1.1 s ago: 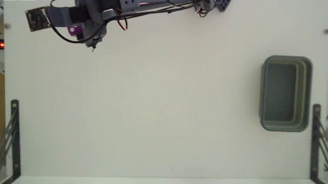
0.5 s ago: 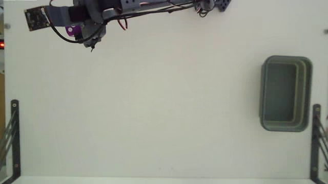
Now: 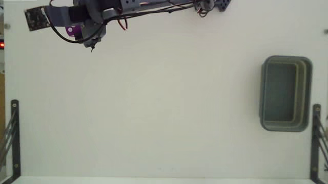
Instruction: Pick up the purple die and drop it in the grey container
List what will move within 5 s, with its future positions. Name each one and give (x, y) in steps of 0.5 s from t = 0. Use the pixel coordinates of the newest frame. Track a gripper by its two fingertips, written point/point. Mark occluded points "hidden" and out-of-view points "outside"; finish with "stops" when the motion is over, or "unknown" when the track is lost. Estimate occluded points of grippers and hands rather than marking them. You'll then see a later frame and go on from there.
purple die: (75, 29) (75, 29) hidden hidden (192, 123) (248, 123) (285, 112) (293, 107) (293, 107) (294, 106) (288, 108)
gripper: (78, 29)/(94, 27) (78, 29)/(94, 27) (91, 60)/(106, 54) (133, 102)/(143, 91) (195, 126)/(198, 111) (255, 121)/(251, 106) (290, 104)/(282, 91) (298, 100)/(288, 87) (298, 99)/(288, 87) (298, 99)/(278, 73) (300, 98)/(271, 60)

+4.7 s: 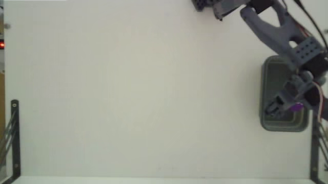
purple die: (295, 104) (284, 110) stops
gripper: (300, 98)/(271, 60) (300, 98)/(271, 60) (300, 98)/(271, 60) (300, 98)/(271, 60) (300, 98)/(271, 60) (300, 98)/(270, 59) (294, 98)/(266, 58) (275, 97)/(253, 55) (254, 92)/(239, 48) (235, 83)/(228, 39) (224, 76)/(222, 34)

